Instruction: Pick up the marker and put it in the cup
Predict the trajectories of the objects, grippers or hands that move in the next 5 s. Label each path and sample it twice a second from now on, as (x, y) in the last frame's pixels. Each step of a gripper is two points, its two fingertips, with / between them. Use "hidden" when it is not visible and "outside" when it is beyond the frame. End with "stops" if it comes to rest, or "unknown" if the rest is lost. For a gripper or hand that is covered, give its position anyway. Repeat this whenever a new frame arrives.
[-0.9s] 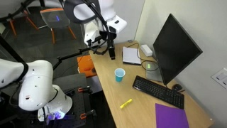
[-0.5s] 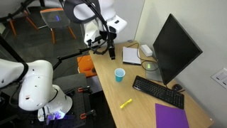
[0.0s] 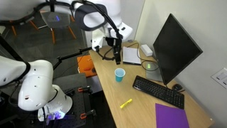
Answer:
yellow marker: (126, 103) (126, 103) (126, 103) (126, 103) (126, 103) (126, 103) (126, 103) (127, 104) (123, 103) (120, 92) (119, 80)
gripper: (119, 63)/(116, 54) (131, 89)/(125, 79) (134, 95)/(128, 85) (132, 99)/(126, 89) (132, 104)/(125, 95) (132, 107)/(126, 98) (131, 108)/(125, 100) (128, 107)/(125, 103) (122, 107)/(121, 105) (119, 95)/(118, 92) (117, 82)/(117, 80)

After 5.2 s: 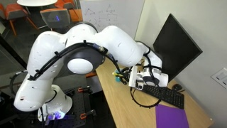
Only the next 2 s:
gripper: (116, 76)/(117, 74) (117, 71)/(117, 69) (116, 70)/(117, 69) (118, 73)/(121, 67) (120, 75)/(123, 66)

